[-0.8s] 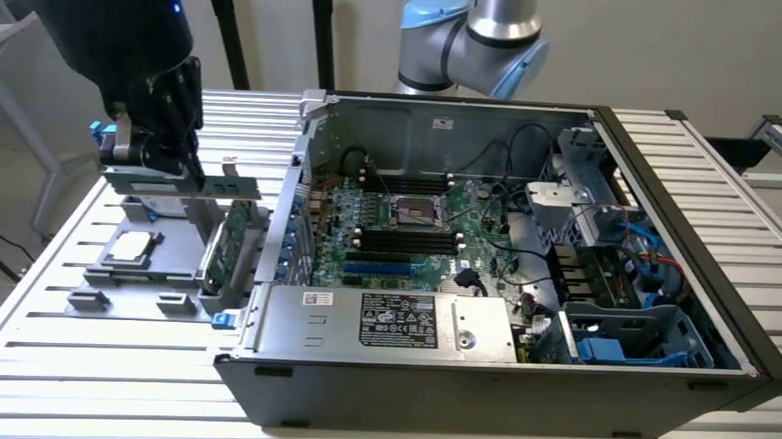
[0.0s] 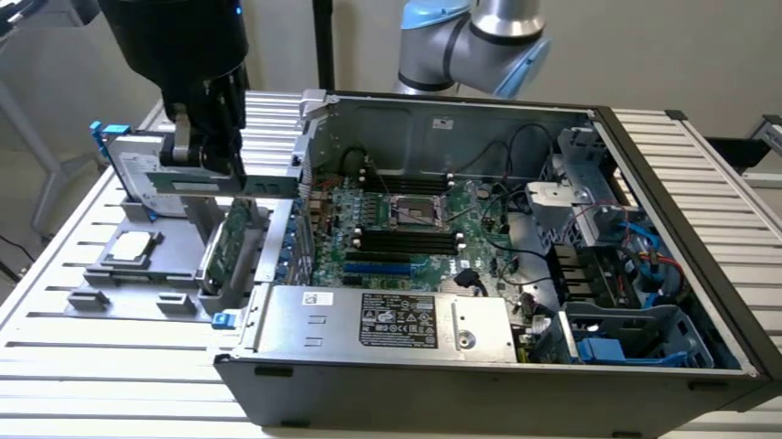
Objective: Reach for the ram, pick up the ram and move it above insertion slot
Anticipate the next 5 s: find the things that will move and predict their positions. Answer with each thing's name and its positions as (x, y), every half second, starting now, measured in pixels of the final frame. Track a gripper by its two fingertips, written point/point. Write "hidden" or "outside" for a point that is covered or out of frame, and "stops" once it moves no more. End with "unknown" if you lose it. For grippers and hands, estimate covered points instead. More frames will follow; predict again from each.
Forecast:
green RAM stick: (224, 185) (249, 186) (273, 186) (299, 187) (325, 188) (352, 189) (372, 185) (384, 177) (396, 168) (402, 157) (406, 147)
gripper: (239, 184)/(238, 187) (264, 184)/(264, 187) (290, 184)/(289, 187) (315, 186)/(315, 189) (340, 189)/(340, 192) (364, 190)/(364, 193) (388, 187)/(388, 190) (403, 179)/(403, 182) (411, 169)/(412, 172) (416, 159)/(416, 161) (418, 148)/(419, 150)

